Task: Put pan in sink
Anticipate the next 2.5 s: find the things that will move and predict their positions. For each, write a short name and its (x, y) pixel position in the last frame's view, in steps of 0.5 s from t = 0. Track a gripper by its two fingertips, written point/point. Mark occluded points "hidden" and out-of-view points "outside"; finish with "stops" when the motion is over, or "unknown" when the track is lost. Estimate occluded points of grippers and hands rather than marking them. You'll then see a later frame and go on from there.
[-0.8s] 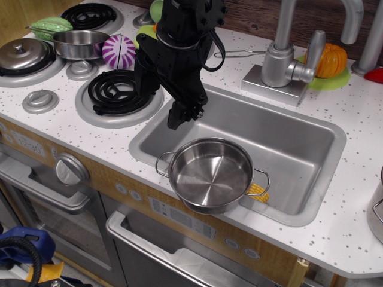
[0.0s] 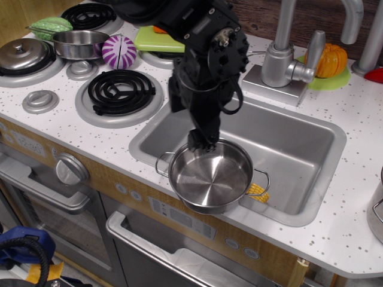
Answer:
two-handled steel pan: (211, 176) (211, 176) (211, 176) (216, 159) (224, 132) (228, 124)
black robot gripper: (194, 149)/(176, 111) (204, 161)/(187, 127) (205, 164)/(193, 142) (206, 147)/(198, 133) (209, 117)/(203, 109) (213, 109)/(209, 103)

